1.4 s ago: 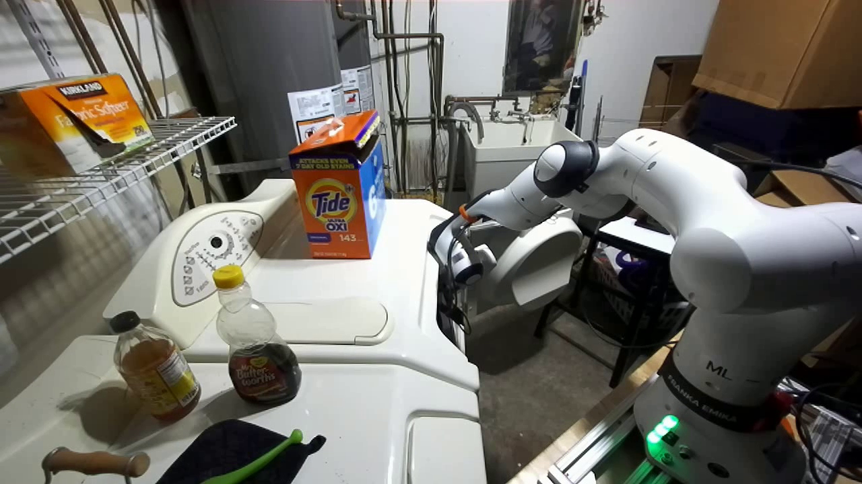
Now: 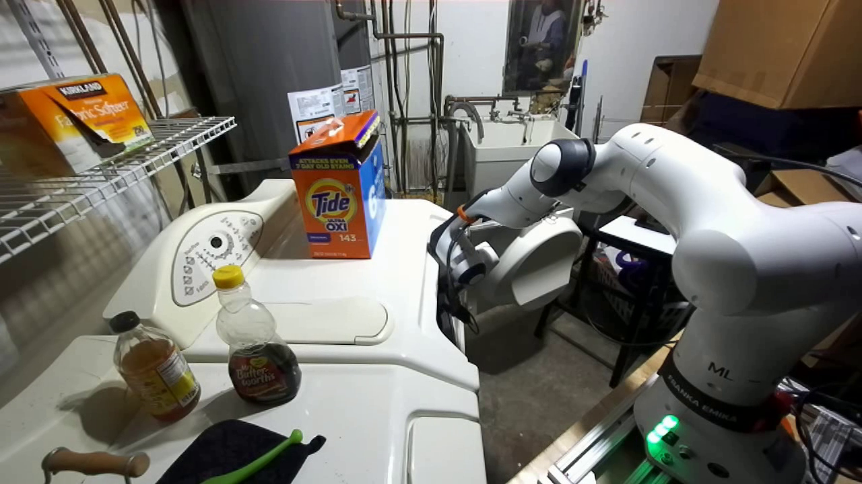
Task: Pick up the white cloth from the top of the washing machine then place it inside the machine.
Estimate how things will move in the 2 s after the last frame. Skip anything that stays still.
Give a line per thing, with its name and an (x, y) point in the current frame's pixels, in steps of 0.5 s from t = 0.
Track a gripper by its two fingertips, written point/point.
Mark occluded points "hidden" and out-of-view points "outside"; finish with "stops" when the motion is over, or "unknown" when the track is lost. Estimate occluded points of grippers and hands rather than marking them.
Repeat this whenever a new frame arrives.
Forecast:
gripper: (416, 325)/(399, 315) (432, 330)/(411, 319) (463, 353)/(438, 345) (517, 378)/(487, 375) (594, 362)/(560, 362)

